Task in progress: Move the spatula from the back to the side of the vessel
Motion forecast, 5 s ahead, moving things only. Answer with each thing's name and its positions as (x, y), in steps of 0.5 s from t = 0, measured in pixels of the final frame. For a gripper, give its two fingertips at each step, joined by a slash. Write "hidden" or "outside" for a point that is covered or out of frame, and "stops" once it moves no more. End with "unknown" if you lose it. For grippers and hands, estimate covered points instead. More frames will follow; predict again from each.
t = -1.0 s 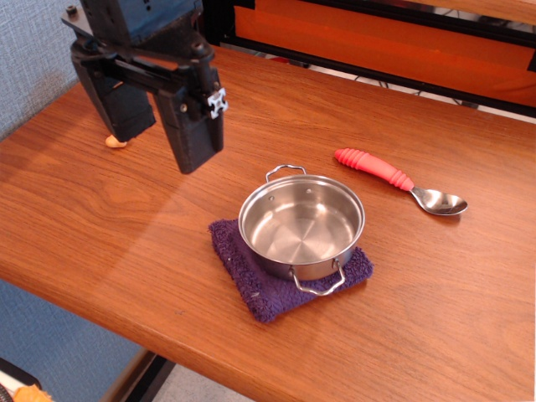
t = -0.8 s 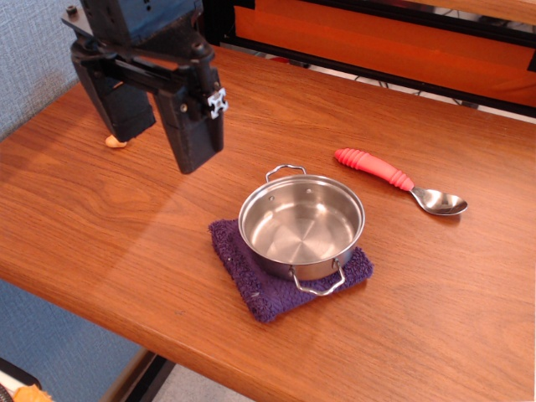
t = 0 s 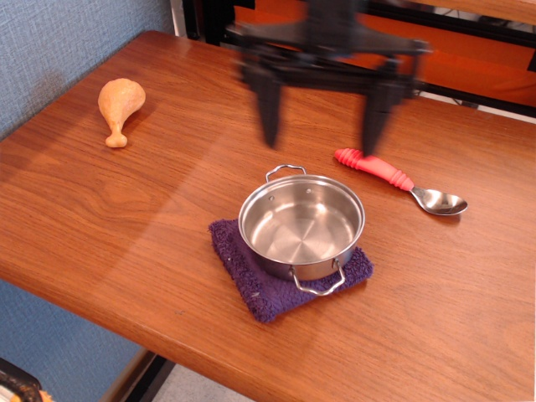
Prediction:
red-handled metal spoon: (400, 181) (400, 181) (400, 181) (400, 181) (400, 181) (400, 183) (399, 192) (397, 157) (349, 101) (216, 133) (128, 171)
black robot gripper: (271, 146)/(368, 155) (351, 152)/(426, 141) (383, 151)/(436, 128) (378, 157)/(429, 137) (356, 178)/(403, 163) (357, 190)/(398, 174) (368, 191)/(394, 180) (364, 157)/(391, 144) (317, 103)/(346, 90) (183, 133)/(217, 125) (95, 171)/(131, 163)

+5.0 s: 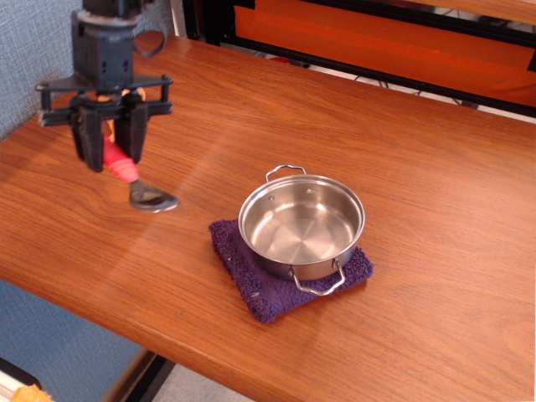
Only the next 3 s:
red-handled metal spoon: (128, 171) (101, 197) (98, 212) (102, 218) stops
black robot gripper: (95, 171)/(131, 163) (70, 198)/(101, 187) (68, 216)/(95, 203) (64, 222)/(97, 200) (45, 199)/(95, 176) (83, 153)/(144, 142) (137, 111)/(201, 115)

